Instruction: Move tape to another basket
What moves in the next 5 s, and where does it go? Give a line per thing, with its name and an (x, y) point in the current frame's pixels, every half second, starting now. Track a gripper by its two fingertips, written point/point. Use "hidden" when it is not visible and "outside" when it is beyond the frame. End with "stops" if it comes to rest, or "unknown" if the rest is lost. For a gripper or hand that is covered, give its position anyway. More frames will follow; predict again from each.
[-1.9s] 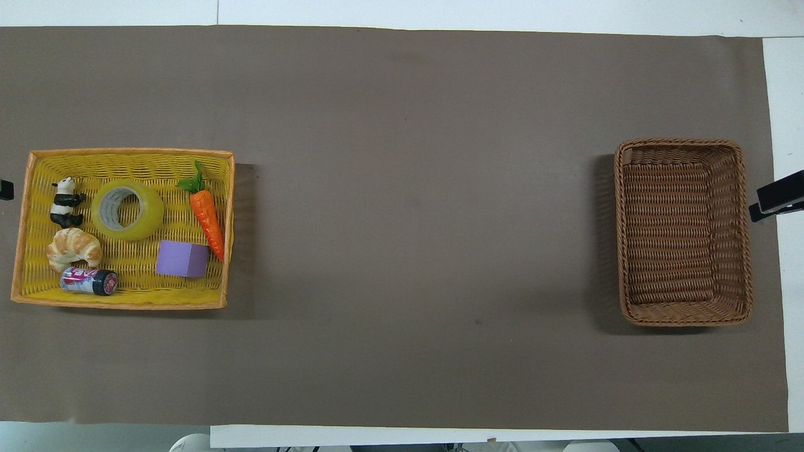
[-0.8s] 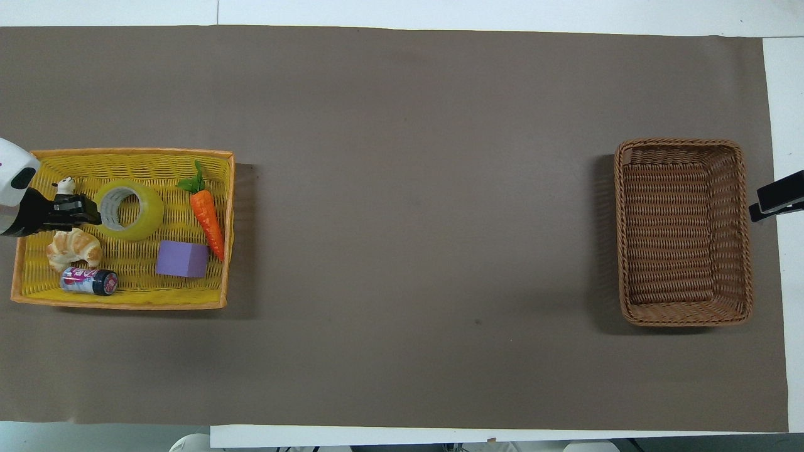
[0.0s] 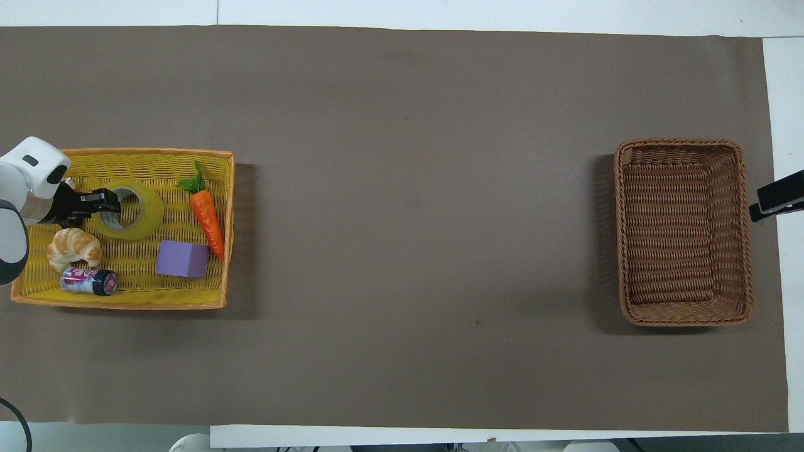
yellow tape roll: (128, 210) (128, 210) (132, 204) (155, 175) (271, 173) (315, 177) (345, 183) (354, 188) (359, 190) (361, 186) (363, 181)
robot's left gripper: (113, 205)/(86, 211) (123, 208)/(97, 212) (118, 208)/(108, 209) (113, 171)/(102, 173) (296, 193)/(284, 196) (338, 205)/(326, 209) (322, 190)/(309, 194) (332, 198)/(319, 201) (340, 202)/(327, 206) (342, 195)/(329, 199) (343, 190)/(330, 194)
robot's right gripper: outside/(756, 214) outside/(756, 214) outside/(756, 214) outside/(756, 214) outside/(756, 214) outside/(755, 214) (739, 199)/(689, 197) (595, 183)/(563, 177) (484, 185)/(451, 169) (420, 191)/(398, 164) (398, 198)/(375, 172)

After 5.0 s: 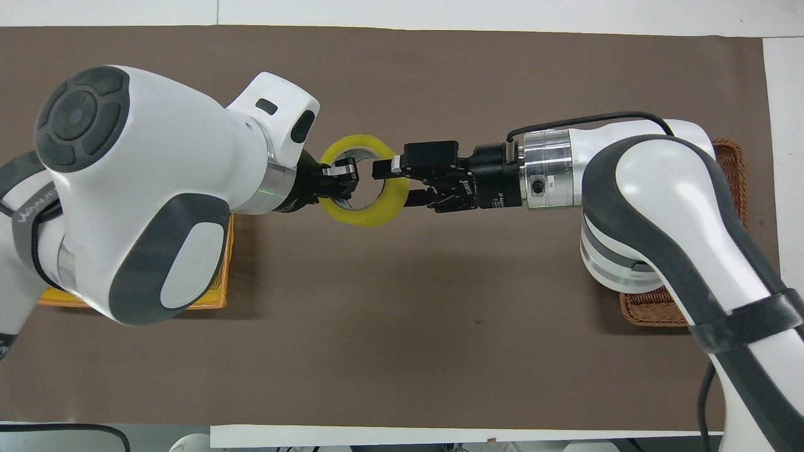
yellow tape roll: (363, 181) (362, 180) (360, 180) (359, 185) (358, 187) (359, 187) (391, 181) (558, 182) (647, 218) (679, 242) (679, 245)
robot's left gripper: (343, 190)/(330, 194) (342, 189)/(329, 193) (340, 189)/(328, 194) (339, 196)/(327, 199) (342, 201)/(322, 207) (285, 190)/(221, 213) (56, 187)/outside outside outside outside (1, 182)/outside
robot's right gripper: (398, 198)/(375, 172) (400, 193)/(378, 174) (397, 192)/(377, 176) (389, 193)/(375, 183) (388, 196)/(374, 186) (390, 194)/(377, 185) (416, 189)/(403, 181) (582, 187)/(575, 181) (694, 224)/(689, 224) (703, 244)/(699, 246) (699, 242)/(695, 246)

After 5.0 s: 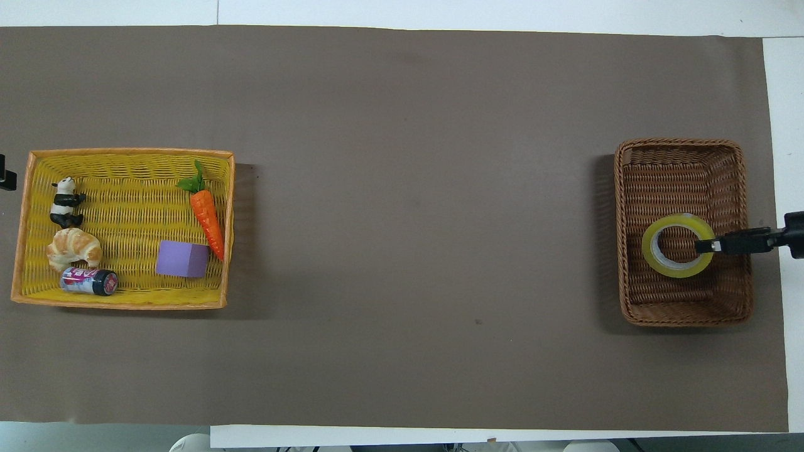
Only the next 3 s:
robot's left gripper: (6, 181)/outside (20, 177)/outside (33, 176)/outside stops
robot's right gripper: (699, 243)/(694, 246) (695, 243)/(691, 247) (694, 241)/(688, 248) (716, 219)/(698, 238) (756, 190)/(720, 213) (789, 201)/(728, 213) outside/(741, 195)

